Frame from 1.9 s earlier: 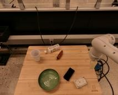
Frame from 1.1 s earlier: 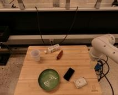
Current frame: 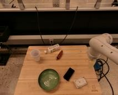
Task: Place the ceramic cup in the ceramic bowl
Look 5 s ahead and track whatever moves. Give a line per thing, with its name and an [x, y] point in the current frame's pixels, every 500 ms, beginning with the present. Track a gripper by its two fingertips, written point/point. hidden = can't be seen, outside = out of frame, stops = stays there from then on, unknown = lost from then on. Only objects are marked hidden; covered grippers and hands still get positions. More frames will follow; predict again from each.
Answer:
robot's right gripper: [88, 67]/[85, 54] [84, 65]/[80, 52] [77, 62]/[73, 50] [73, 60]/[68, 48] [69, 58]/[63, 47] [65, 57]/[59, 46] [62, 56]/[55, 45] [60, 54]/[52, 44] [57, 53]/[49, 44] [54, 52]/[46, 44] [52, 52]/[42, 44]

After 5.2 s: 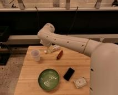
robot's right gripper: [51, 52]/[41, 44] [49, 53]/[38, 46] [48, 54]/[37, 48] [47, 56]/[36, 51] [47, 57]/[36, 53] [47, 58]/[36, 54] [46, 58]/[35, 54] [46, 58]/[35, 55] [46, 58]/[35, 55] [46, 59]/[35, 56] [45, 59]/[35, 56]

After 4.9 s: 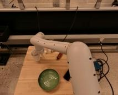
translucent white cup: [36, 55] [36, 55] [36, 56] [38, 57] [39, 58] [41, 59] [42, 62] [43, 64] [45, 66] [45, 67] [44, 65]
green ceramic bowl: [49, 80] [49, 80] [49, 80] [49, 80] [49, 80] [49, 80] [49, 80] [49, 81] [50, 84] [51, 85] [51, 85]
robot's right gripper: [45, 59]/[35, 56] [44, 59]/[35, 57] [41, 59]/[38, 58] [41, 58]/[40, 58] [43, 59]/[42, 59] [45, 61]/[44, 61] [47, 63]/[46, 63] [48, 66]/[47, 66] [50, 69]/[49, 68] [50, 69]/[49, 69] [49, 67]/[48, 67]

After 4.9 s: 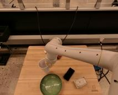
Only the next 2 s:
translucent white cup: [44, 65] [44, 64] [44, 68] [44, 72] [46, 76]
robot's right gripper: [49, 68]/[48, 67] [50, 67]/[49, 66] [50, 70]/[49, 69] [50, 75]/[49, 75] [52, 79]/[51, 79]

